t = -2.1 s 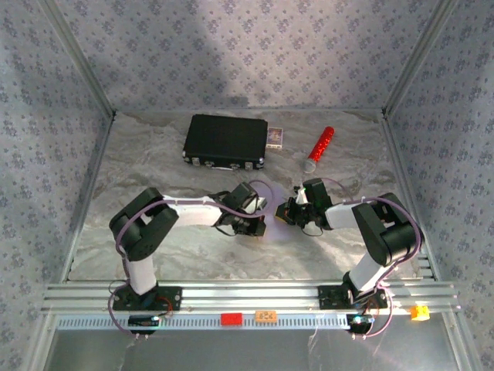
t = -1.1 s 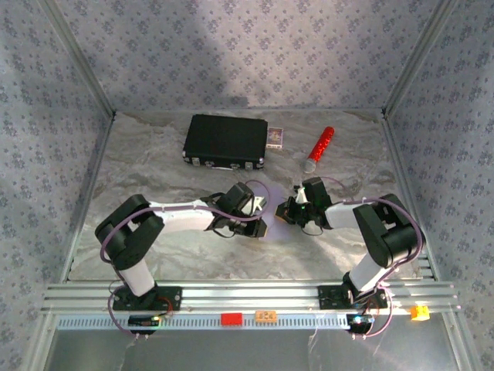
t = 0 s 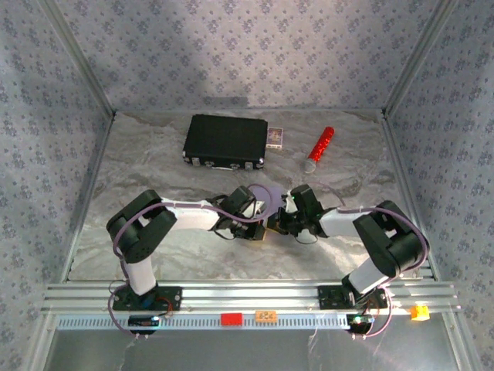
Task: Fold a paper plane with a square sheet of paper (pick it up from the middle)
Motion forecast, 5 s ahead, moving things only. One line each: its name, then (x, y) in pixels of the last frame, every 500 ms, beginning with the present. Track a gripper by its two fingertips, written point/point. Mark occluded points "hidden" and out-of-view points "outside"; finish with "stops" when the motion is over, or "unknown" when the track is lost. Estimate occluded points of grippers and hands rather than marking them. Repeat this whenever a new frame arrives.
robot's left gripper: (263, 238)/(263, 238) (264, 237)/(264, 237) (264, 237)/(264, 237) (267, 226)/(269, 226) (266, 220)/(266, 220) stops
robot's right gripper: (266, 225)/(267, 226) (275, 217)/(275, 217) (285, 208)/(285, 209) (283, 218)/(285, 219) (280, 225)/(284, 228) (279, 228)/(287, 233) (276, 223)/(284, 228) (276, 212)/(284, 218) (277, 210)/(283, 215) stops

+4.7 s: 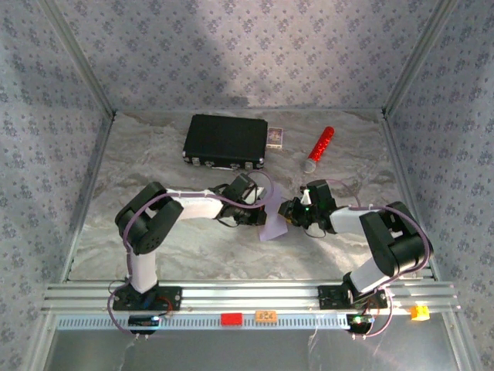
purple paper sheet: (272, 212) (272, 212) (273, 212) (281, 212) (292, 216) (286, 212) (277, 222) (274, 221) (272, 219) stops
robot's left gripper: (265, 222)/(265, 222) (265, 222)/(265, 222) (260, 217)/(265, 217) (247, 209)/(252, 210) (231, 203)/(238, 204) (207, 199)/(216, 197) (190, 201)/(201, 196) (216, 212)/(224, 209) (238, 218)/(245, 216) (248, 219)/(253, 217) (253, 222)/(257, 220)
robot's right gripper: (278, 211)/(282, 215) (279, 211)/(281, 213) (282, 211)/(282, 211) (285, 206)/(286, 206) (298, 208)/(298, 208) (297, 208)/(298, 207) (262, 218)/(266, 216) (278, 212)/(282, 213) (278, 223)/(280, 224) stops

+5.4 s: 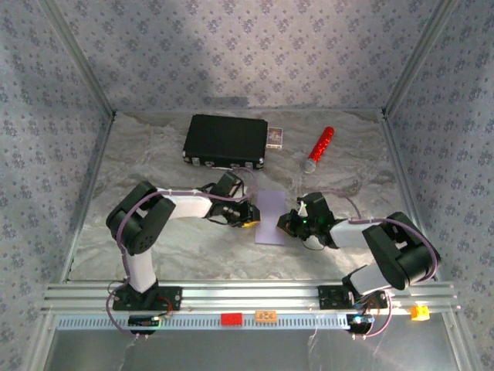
robot's left gripper: (256, 223)/(260, 221) (257, 221)/(261, 220) (257, 221)/(261, 219) (257, 221)/(259, 220) (258, 221)/(258, 220) (254, 221)/(254, 221) (250, 220)/(250, 220) (251, 219)/(251, 219) (251, 218)/(251, 218) (251, 218)/(251, 218) (246, 217)/(250, 215)
robot's right gripper: (277, 224)/(278, 225) (277, 224)/(278, 225) (277, 224)/(278, 225) (277, 224)/(278, 225) (277, 224)/(278, 224) (278, 222)/(282, 225) (263, 222)/(278, 220) (251, 248)/(262, 232) (251, 241)/(259, 230) (256, 237)/(259, 232) (255, 237)/(256, 236)

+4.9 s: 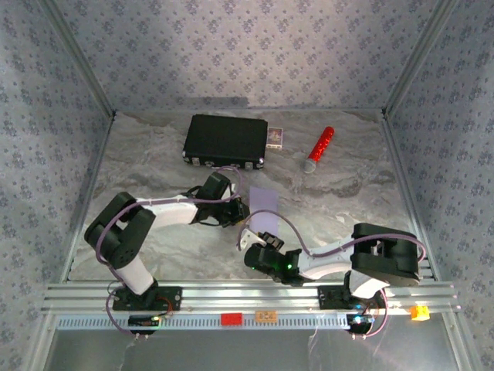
purple paper sheet: (264, 213) (259, 216) (257, 219) stops
robot's left gripper: (249, 218)/(250, 217) (233, 208)/(240, 204) (239, 208)/(242, 207) (253, 210)/(255, 209) (254, 213)/(255, 213) stops
robot's right gripper: (256, 236)/(257, 235) (250, 238)/(250, 238) (251, 240)/(251, 240) (251, 242)/(251, 242) (254, 237)/(255, 236) (261, 233)/(261, 233) (263, 232)/(263, 232) stops

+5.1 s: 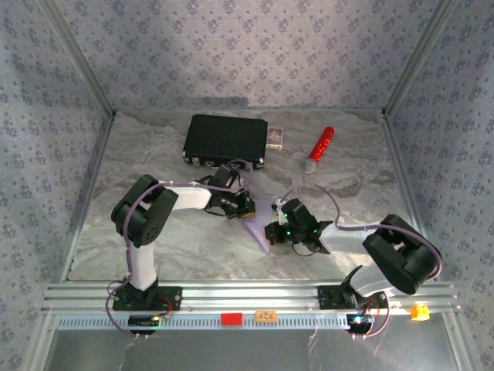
robot's left gripper: (254, 213)/(255, 213) (254, 213)/(255, 213) (252, 212)/(257, 210) (248, 211)/(252, 209) (258, 223)/(258, 223) (258, 228)/(258, 228) (255, 230)/(255, 230) stops
robot's right gripper: (265, 231)/(266, 231) (266, 231)/(266, 231) (265, 231)/(266, 231) (265, 231)/(265, 231) (265, 230)/(265, 230) (264, 230)/(265, 230) (264, 230)/(265, 230) (261, 225)/(269, 225) (255, 239)/(256, 239) (253, 239)/(253, 239) (254, 243)/(255, 243)

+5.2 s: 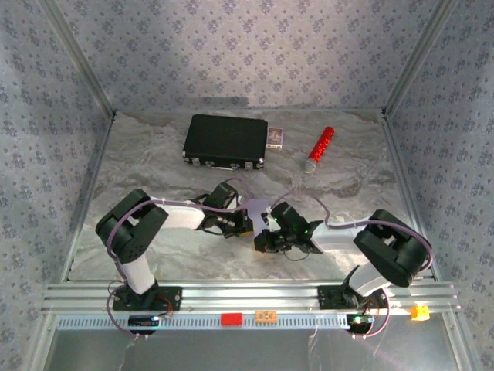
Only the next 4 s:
robot's left gripper: (253, 231)/(253, 231) (253, 231)/(253, 231) (253, 231)/(253, 231) (253, 232)/(253, 232) (253, 232)/(253, 232) (253, 232)/(253, 232) (253, 225)/(253, 225) (252, 232)/(252, 232) (243, 226)/(243, 226)
robot's right gripper: (254, 246)/(255, 246) (254, 246)/(255, 246) (252, 243)/(254, 244) (257, 253)/(259, 253) (264, 253)/(265, 253) (256, 243)/(257, 244) stops

